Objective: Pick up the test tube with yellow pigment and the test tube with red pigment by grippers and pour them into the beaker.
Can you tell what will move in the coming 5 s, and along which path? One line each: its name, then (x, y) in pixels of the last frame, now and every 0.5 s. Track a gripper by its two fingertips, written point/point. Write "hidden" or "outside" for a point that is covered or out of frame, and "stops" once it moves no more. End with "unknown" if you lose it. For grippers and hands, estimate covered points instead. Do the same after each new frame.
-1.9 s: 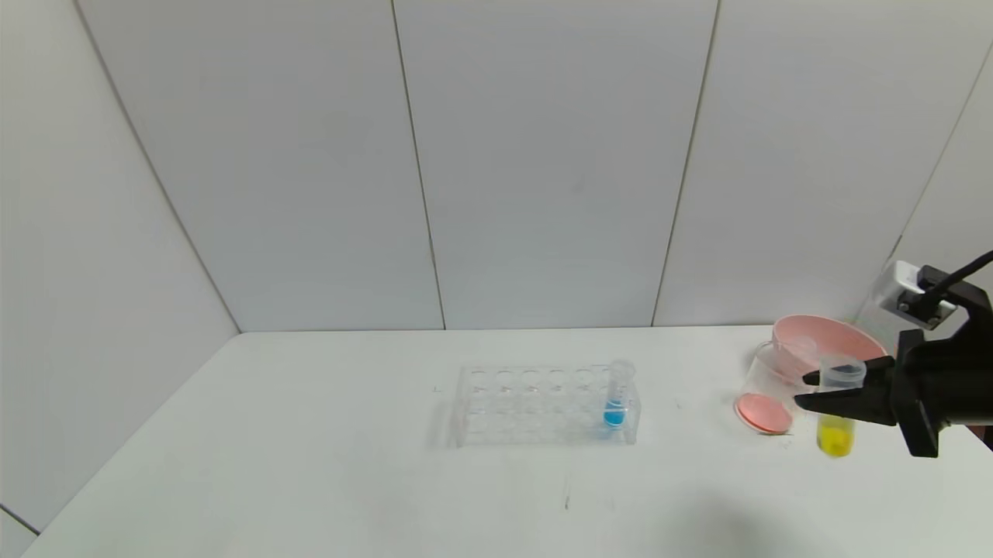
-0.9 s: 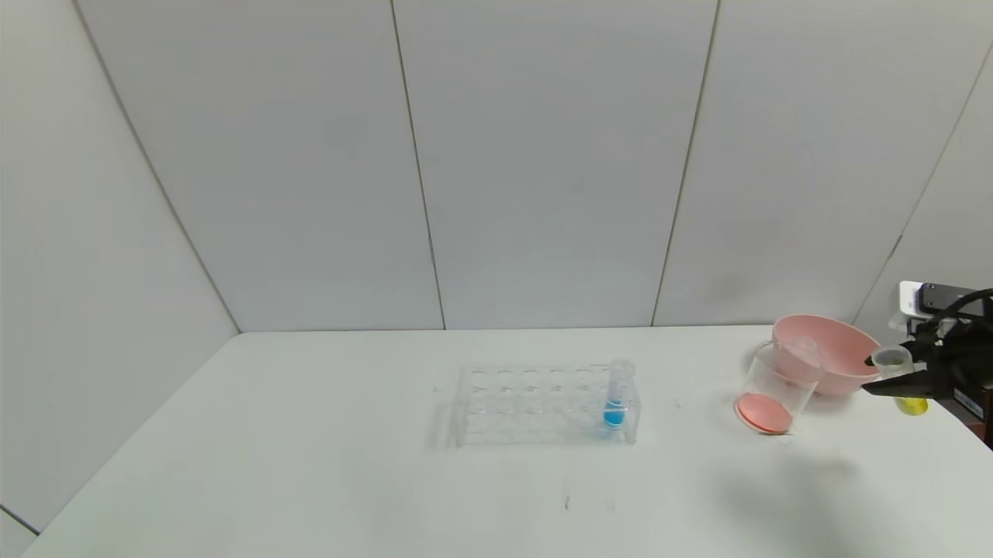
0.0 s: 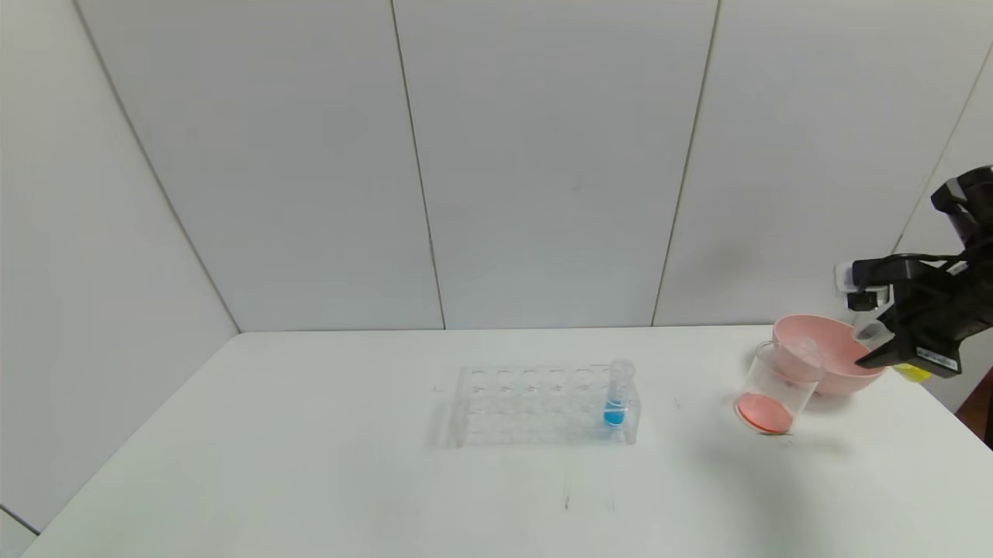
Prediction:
test tube with yellow pigment: (892, 352) (881, 341) (872, 339) (864, 341) (863, 336) (863, 334) (865, 330) stops
robot's right gripper: (863, 364)/(862, 344) (854, 356)/(852, 336) (847, 356)/(843, 336) (840, 359)/(835, 340) (850, 358)/(843, 338) (844, 355)/(837, 335) (846, 350)/(838, 330) stops

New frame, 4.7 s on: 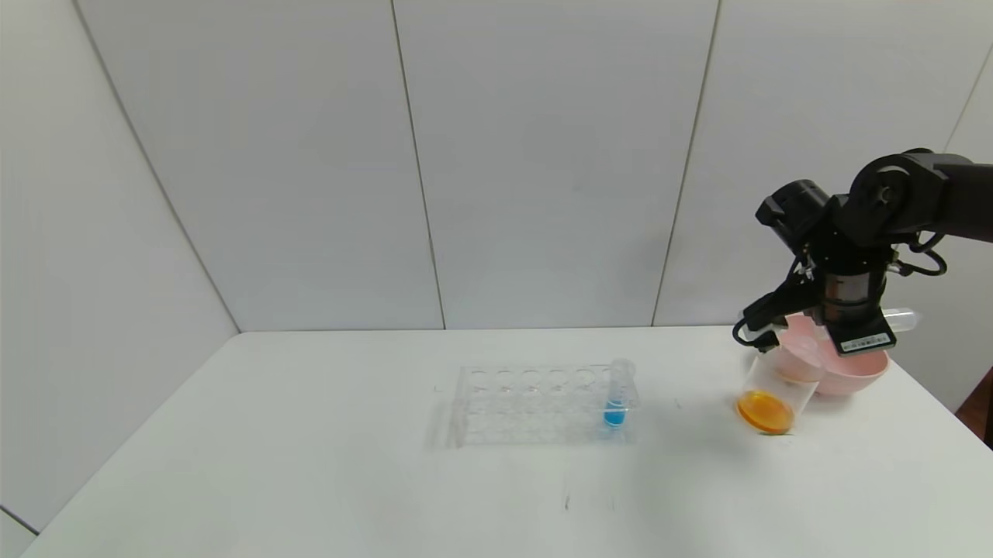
test tube with yellow pigment: (867, 325) (858, 327) (839, 324) (847, 294) (868, 259) (877, 282) (872, 299) (865, 314) (853, 328) (828, 346) (830, 346)
robot's right gripper: (850, 344)/(839, 324) (835, 348)/(827, 328) (822, 349)/(818, 329) (811, 285)/(817, 274) (844, 241)/(857, 237) (863, 256)/(878, 253) (856, 284)/(871, 282) (850, 298)/(865, 296) (842, 307)/(867, 303) (832, 306)/(871, 301) (812, 304)/(857, 295)

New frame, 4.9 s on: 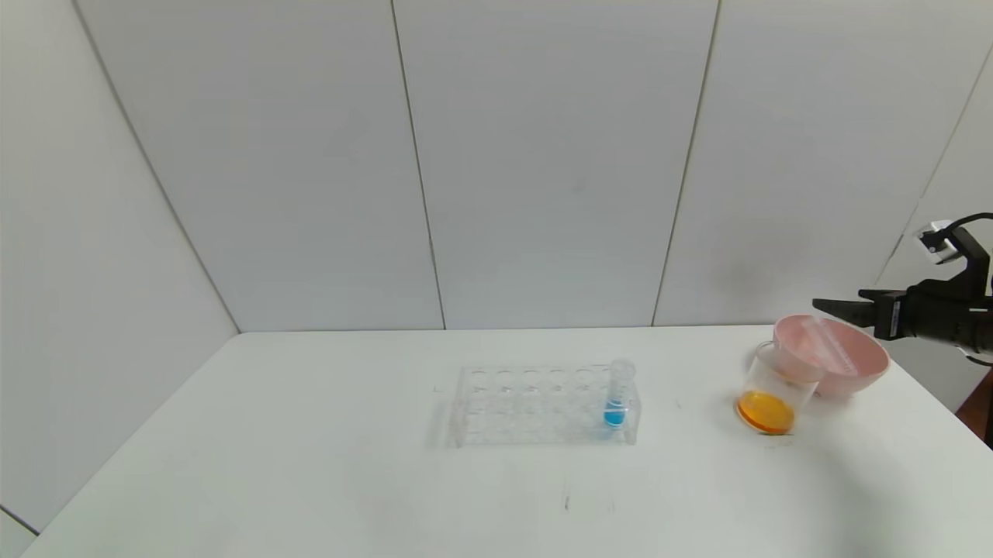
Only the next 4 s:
robot's right gripper: (818, 304)/(862, 296) (791, 313)/(838, 302) (882, 326)/(941, 305) outside outside stops

